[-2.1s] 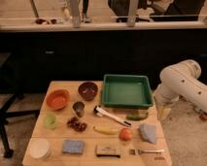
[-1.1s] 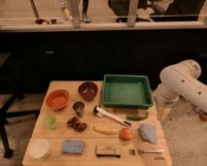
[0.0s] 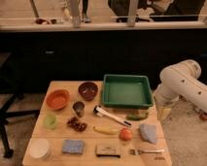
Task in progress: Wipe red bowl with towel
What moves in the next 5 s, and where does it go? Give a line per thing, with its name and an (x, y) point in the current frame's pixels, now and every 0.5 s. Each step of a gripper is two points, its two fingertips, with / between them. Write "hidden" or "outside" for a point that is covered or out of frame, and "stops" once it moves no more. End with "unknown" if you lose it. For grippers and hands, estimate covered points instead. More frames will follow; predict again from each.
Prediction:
blue-grey towel: (148, 133) (148, 133) (148, 133) (148, 133) (148, 133) (148, 133) (148, 133) (148, 133) (148, 133) (148, 130) (148, 123)
robot's right gripper: (159, 120)/(153, 97) (159, 120)/(153, 97) (162, 129)/(160, 105) (157, 138)/(156, 115) (149, 141)/(149, 119) (148, 140)/(149, 119) (147, 141)/(148, 120) (146, 141)/(147, 121) (146, 137)/(147, 126) (147, 131)/(147, 129) (151, 124)/(151, 123)

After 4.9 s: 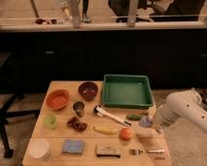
blue-grey towel: (150, 124) (140, 118) (131, 114) (129, 113) (123, 112) (116, 111) (105, 108) (96, 106) (91, 104) (88, 102) (86, 102)
robot's right gripper: (151, 126)/(151, 124) (143, 120)/(143, 119) (131, 114)/(131, 113) (131, 114)/(131, 113) (128, 114)/(128, 113) (118, 112)/(118, 111) (107, 109)/(107, 108) (98, 107)/(98, 105) (90, 103)/(90, 102) (88, 103)/(88, 101) (88, 103)/(88, 101)

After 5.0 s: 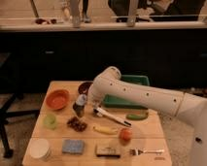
blue-grey towel: (86, 102) (81, 99) (74, 97) (69, 97) (64, 97) (60, 98) (58, 100) (57, 101) (56, 101) (54, 100) (52, 99)
robot's right gripper: (88, 103)/(88, 101) (82, 100)/(82, 99) (76, 98)/(76, 96) (70, 97)/(70, 96) (66, 97)/(66, 96) (62, 98)/(62, 97) (59, 101)/(59, 100) (58, 101)/(58, 100) (58, 101)/(58, 100) (56, 100)/(56, 98) (56, 98)/(56, 97)

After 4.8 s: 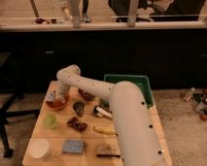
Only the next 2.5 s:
blue-grey towel: (53, 98) (51, 99) (52, 99) (52, 98) (49, 98) (47, 98)
robot's right gripper: (56, 98)/(56, 97) (53, 99)/(53, 98) (53, 99)/(53, 98) (59, 98)/(59, 97) (52, 97)/(52, 96) (51, 98)/(50, 97)

